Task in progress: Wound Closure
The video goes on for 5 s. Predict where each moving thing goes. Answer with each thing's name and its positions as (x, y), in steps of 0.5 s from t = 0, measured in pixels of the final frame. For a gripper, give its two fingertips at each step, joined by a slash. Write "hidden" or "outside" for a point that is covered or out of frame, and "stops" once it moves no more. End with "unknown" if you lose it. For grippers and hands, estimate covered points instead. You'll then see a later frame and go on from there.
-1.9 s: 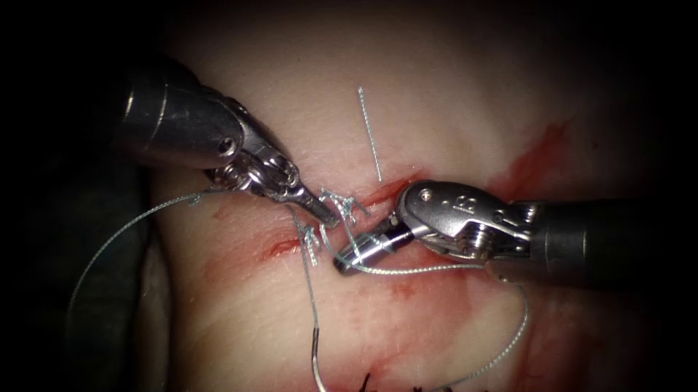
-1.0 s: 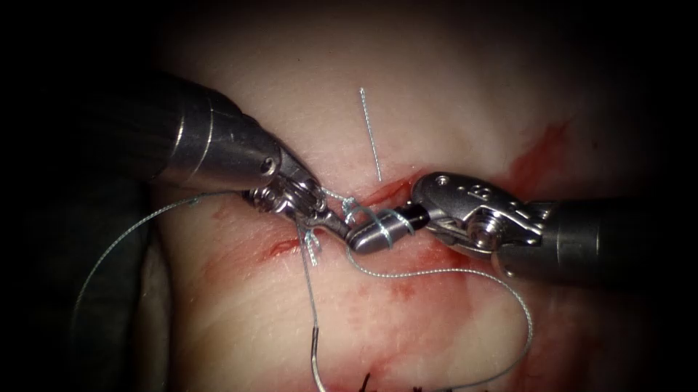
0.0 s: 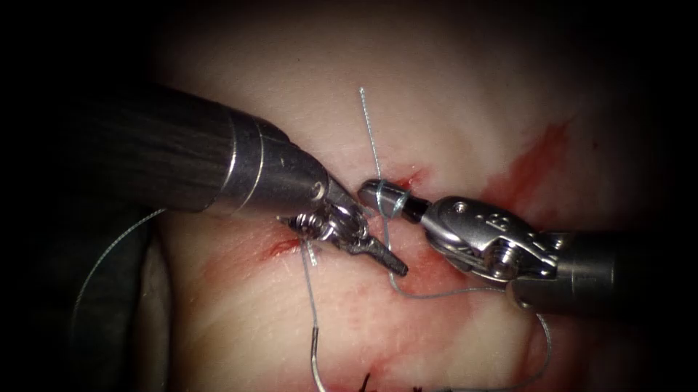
light blue suture thread: (401, 283) (401, 282) (399, 281) (397, 279) (397, 276) (398, 275) (401, 271) (401, 268) (401, 265) (403, 258) (409, 242)
left gripper: (407, 269)/(402, 275) (406, 266)/(401, 272) (403, 263)/(399, 269) (402, 259)/(397, 265) (402, 252)/(398, 259) (402, 246)/(397, 253) (407, 242)/(402, 248) (406, 237)/(402, 244) (406, 237)/(401, 243) (395, 220)/(391, 227) (370, 172)/(365, 179)
right gripper: (360, 187)/(358, 195) (352, 174)/(347, 181) (347, 170)/(343, 178) (355, 168)/(350, 176) (363, 157)/(355, 165) (373, 154)/(354, 166) (380, 149)/(362, 161) (380, 140)/(358, 155) (374, 132)/(354, 145) (371, 139)/(366, 147) (384, 164)/(380, 173)

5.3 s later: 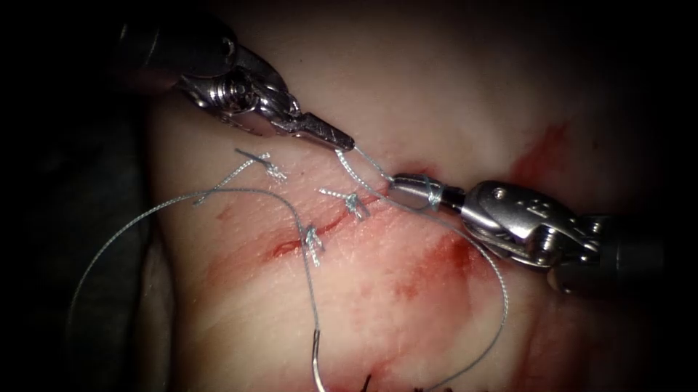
light blue suture thread: (412, 233) (414, 224) (418, 223) (421, 227) (419, 228) (421, 227) (414, 230) (412, 228) (408, 220) (400, 210) (395, 206)
left gripper: (354, 143)/(350, 150) (361, 122)/(357, 130) (360, 117)/(356, 125) (362, 125)/(357, 133) (363, 125)/(359, 132) (364, 124)/(360, 132) (371, 141)/(367, 148) (368, 127)/(364, 135) (361, 100)/(356, 107) (343, 71)/(338, 78) (327, 51)/(322, 57)
right gripper: (392, 179)/(388, 189) (422, 158)/(419, 169) (429, 162)/(429, 174) (429, 177)/(427, 187) (422, 190)/(419, 201) (424, 180)/(422, 189) (393, 163)/(391, 174) (402, 186)/(400, 196) (427, 212)/(425, 221) (440, 243)/(438, 254) (443, 269)/(441, 279)

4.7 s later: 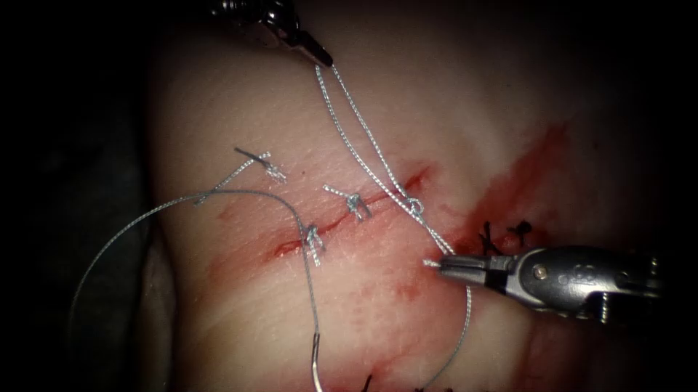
light blue suture thread: (397, 207) (394, 205) (391, 203) (389, 203) (388, 203) (386, 204) (394, 215) (393, 220) (399, 232) (412, 256) (415, 259)
left gripper: (333, 60)/(327, 66) (323, 45)/(318, 52) (314, 30)/(308, 37) (302, 26)/(297, 33) (298, 27)/(292, 34) (293, 28)/(288, 35) (313, 54)/(308, 61) (326, 110)/(321, 117) (350, 157)/(345, 164) (401, 208)/(396, 215) (412, 214)/(407, 221)
right gripper: (442, 259)/(440, 270) (445, 275)/(443, 285) (448, 291)/(445, 301) (449, 291)/(447, 301) (448, 294)/(445, 304) (446, 297)/(444, 307) (453, 316)/(451, 325) (465, 324)/(462, 332) (505, 235)/(498, 309) (473, 161)/(469, 172) (388, 184)/(386, 196)

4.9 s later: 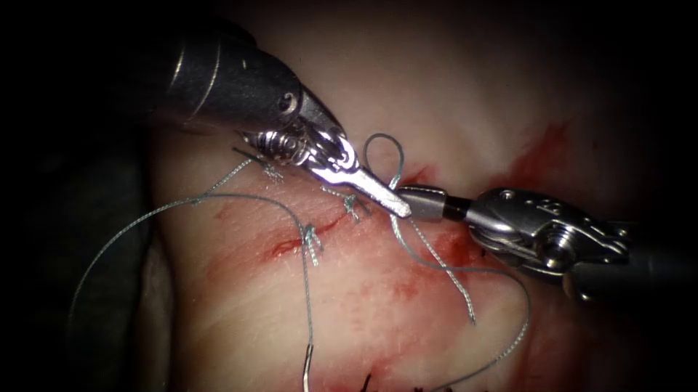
left gripper: (410, 209)/(405, 216) (422, 235)/(417, 242) (409, 253)/(403, 259) (395, 256)/(389, 261) (393, 241)/(388, 247) (402, 236)/(397, 242) (401, 227)/(396, 233) (399, 216)/(393, 221) (397, 220)/(392, 226) (401, 213)/(395, 219) (407, 212)/(402, 217)
right gripper: (396, 191)/(394, 203) (356, 160)/(354, 172) (352, 163)/(352, 173) (354, 168)/(354, 176) (358, 175)/(359, 183) (364, 192)/(366, 201) (373, 211)/(377, 220) (379, 236)/(385, 244) (395, 233)/(403, 241) (418, 235)/(426, 242) (426, 249)/(434, 255)

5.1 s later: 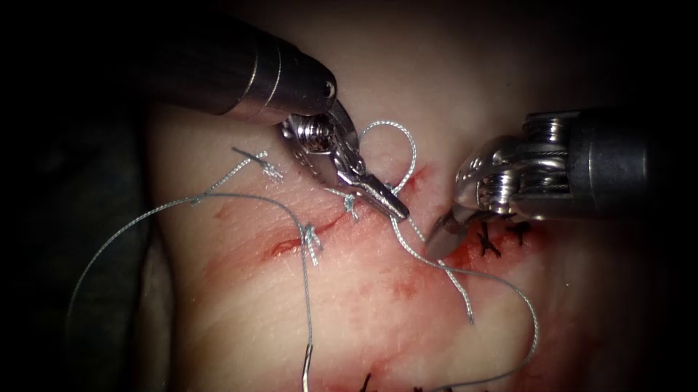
light blue suture thread: (414, 253) (408, 264) (409, 266) (411, 270) (408, 266) (406, 262) (409, 263) (412, 264) (411, 265) (414, 265) (417, 266)
left gripper: (409, 212)/(404, 218) (390, 246)/(384, 252) (394, 248)/(387, 254) (398, 260)/(392, 266) (392, 260)/(386, 265) (387, 246)/(380, 252) (392, 230)/(386, 236) (396, 220)/(391, 226) (394, 216)/(389, 222) (400, 216)/(394, 221) (405, 218)/(399, 224)
right gripper: (425, 253)/(433, 259) (422, 159)/(426, 167) (394, 197)/(396, 205) (354, 185)/(356, 194) (344, 140)/(345, 148) (350, 139)/(350, 148) (353, 160)/(353, 169) (365, 185)/(366, 194) (377, 215)/(382, 224) (394, 244)/(402, 251) (402, 248)/(410, 254)

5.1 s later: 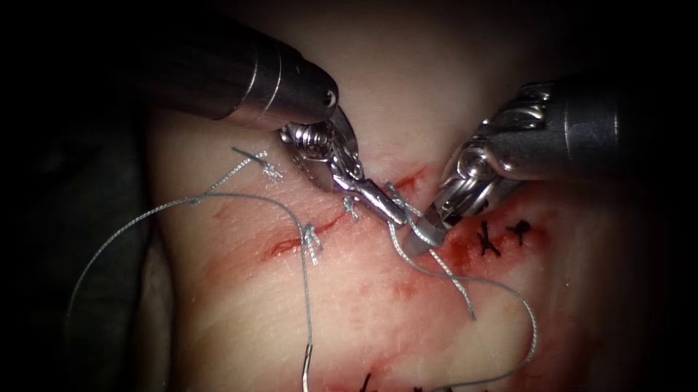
left gripper: (406, 219)/(400, 224) (418, 219)/(412, 224) (419, 218)/(413, 223) (420, 218)/(415, 224) (421, 219)/(416, 224) (422, 219)/(417, 225) (422, 220)/(417, 226) (419, 225)/(413, 231) (406, 243)/(400, 248) (398, 264)/(392, 269) (396, 273)/(390, 278)
right gripper: (404, 247)/(411, 254) (412, 249)/(421, 256) (414, 231)/(423, 237) (414, 234)/(424, 244) (413, 237)/(425, 250) (414, 242)/(425, 254) (416, 246)/(424, 253) (417, 231)/(424, 238) (417, 181)/(423, 187) (409, 156)/(416, 163) (393, 134)/(399, 142)

